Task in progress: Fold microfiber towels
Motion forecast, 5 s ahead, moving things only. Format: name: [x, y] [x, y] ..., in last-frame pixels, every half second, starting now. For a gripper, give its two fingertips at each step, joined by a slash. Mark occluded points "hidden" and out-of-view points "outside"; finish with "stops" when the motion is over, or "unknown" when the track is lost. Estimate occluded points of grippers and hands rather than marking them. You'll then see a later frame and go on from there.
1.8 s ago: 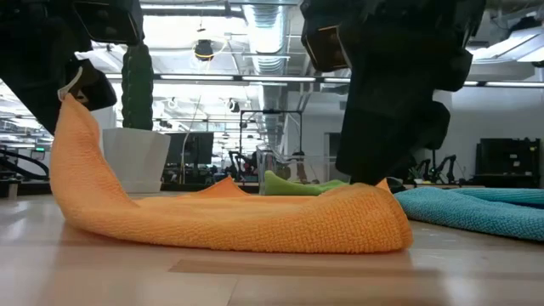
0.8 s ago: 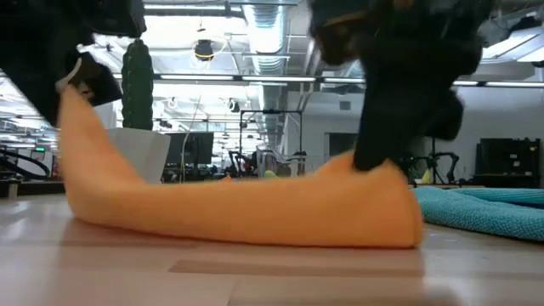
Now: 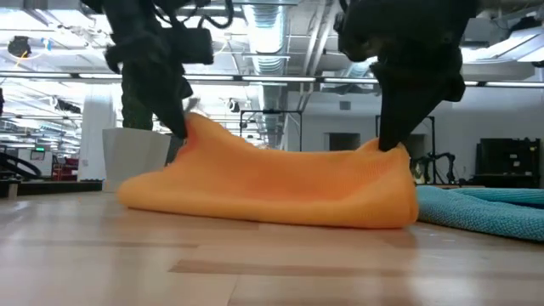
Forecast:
orange microfiber towel: [276, 183] [286, 175] [285, 195] [284, 195] [283, 196] [282, 196] [282, 196] [281, 198] [282, 199] [234, 201] [174, 203]
robot's left gripper: [186, 139]/[186, 139] [208, 141]/[208, 141] [208, 171]/[208, 171] [199, 170]/[199, 170] [209, 166]/[208, 168] [192, 160]/[190, 158] [201, 166]/[187, 164] [168, 201]/[149, 205] [157, 207]/[154, 208] [58, 232]/[57, 231] outside
robot's right gripper: [386, 150]/[386, 151] [384, 142]/[385, 142] [368, 160]/[372, 160] [362, 165]/[365, 164] [373, 172]/[382, 169] [380, 140]/[393, 138] [388, 158]/[381, 156] [376, 216]/[371, 208] [384, 220]/[382, 218] [360, 214]/[360, 214] [406, 222]/[398, 221]

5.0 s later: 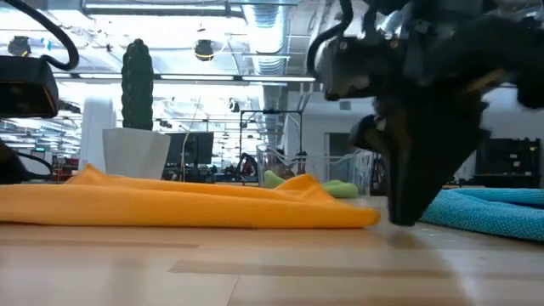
orange microfiber towel: [174, 203] [149, 209] [146, 209] [145, 209] [144, 210] [146, 212] [144, 213] [145, 213] [146, 213] [146, 212] [149, 208]
robot's left gripper: outside outside outside [43, 131]/[36, 110] [12, 237]/[10, 235] [6, 247]/[6, 247] outside [13, 256]/[13, 256] [15, 180]/[15, 180] outside outside
robot's right gripper: [406, 222]/[398, 221] [302, 87]/[298, 103] [226, 195]/[231, 199] [226, 201]/[231, 205] [206, 164]/[212, 171] [184, 182]/[191, 187] [207, 159]/[215, 165] [205, 172]/[211, 181] [274, 239]/[279, 240] [266, 232]/[273, 235] [257, 207]/[264, 211]

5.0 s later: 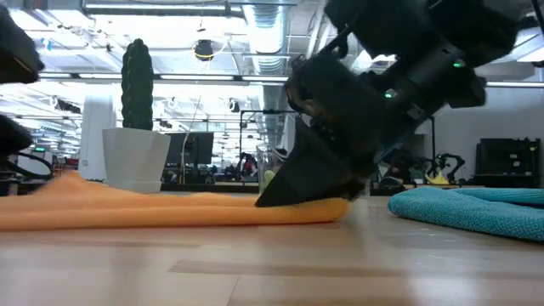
orange microfiber towel: [149, 208] [144, 204] [144, 204] [148, 203] [163, 196] [162, 187] [160, 191] [157, 192] [154, 192] stops
robot's left gripper: outside [17, 190]/[17, 190] [79, 126]/[78, 126] [103, 181]/[102, 179] [99, 206]/[99, 206] [99, 207]/[99, 206] [120, 210]/[120, 211] [120, 192]/[120, 191] [148, 152]/[148, 148] [127, 155]/[124, 149] [112, 151]/[109, 144]
robot's right gripper: [257, 207]/[264, 211] [241, 107]/[246, 113] [271, 150]/[266, 155] [285, 229]/[281, 225] [280, 172]/[279, 172] [219, 115]/[219, 116] [171, 119]/[171, 119] [141, 129]/[141, 129] [135, 117]/[135, 119] [155, 129]/[156, 131] [197, 126]/[194, 130]

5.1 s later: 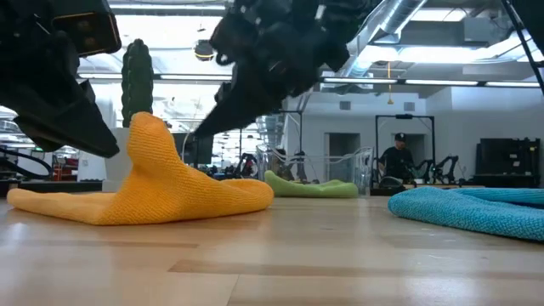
robot's left gripper: [115, 153]/[113, 147] [114, 167]/[112, 164] [119, 182]/[119, 179] [128, 213]/[129, 212] [149, 211]/[149, 211] [149, 212]/[148, 211] [141, 215]/[140, 213] [127, 202]/[124, 201] [112, 206]/[107, 206] [111, 208]/[107, 208] [116, 206]/[112, 207]
robot's right gripper: [202, 125]/[197, 131] [180, 96]/[168, 98] [161, 106]/[147, 107] [160, 132]/[152, 132] [140, 113]/[139, 113] [125, 144]/[124, 144] [130, 139]/[127, 139] [175, 113]/[167, 121] [219, 163]/[209, 166] [215, 178]/[210, 177] [216, 183]/[211, 181]

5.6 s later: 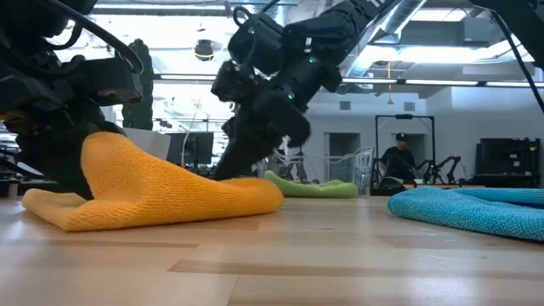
orange microfiber towel: [147, 194] [148, 196] [150, 199] [150, 192] [150, 196] [141, 196] [133, 195] [123, 194] [115, 194] [115, 194] [136, 194]
robot's left gripper: [114, 207]/[110, 208] [115, 207]/[111, 208] [122, 204]/[118, 205] [162, 180]/[161, 176] [119, 204]/[118, 201] [84, 213]/[83, 208] [131, 213]/[132, 205] [95, 218]/[95, 213] [86, 207]/[86, 203] [68, 166]/[69, 162] [47, 206]/[47, 204]
robot's right gripper: [214, 177]/[214, 177] [224, 178]/[222, 179] [191, 111]/[193, 122] [170, 100]/[181, 113] [154, 147]/[170, 155] [197, 190]/[207, 192] [163, 117]/[176, 128] [136, 101]/[150, 112] [87, 128]/[94, 132] [108, 168]/[112, 170] [155, 210]/[158, 210]

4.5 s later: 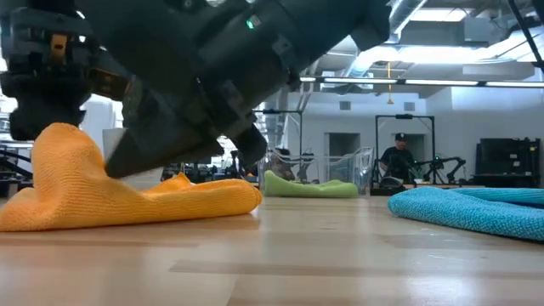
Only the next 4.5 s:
orange microfiber towel: [115, 194] [136, 194] [157, 195] [178, 196] [166, 197] [166, 197] [166, 197] [156, 205] [146, 213] [144, 215]
robot's left gripper: [68, 166]/[69, 162] [47, 206]/[47, 204] [86, 245]/[89, 236] [158, 210]/[162, 201] [93, 208]/[96, 195] [10, 226]/[11, 215] [89, 168]/[89, 168] outside outside outside
robot's right gripper: [108, 168]/[112, 170] [155, 210]/[158, 210] [214, 196]/[216, 196] [218, 82]/[223, 89] [219, 89]/[228, 96] [225, 116]/[227, 116] [233, 120]/[235, 121] [232, 129]/[233, 129] [192, 213]/[193, 212] [237, 84]/[239, 85]

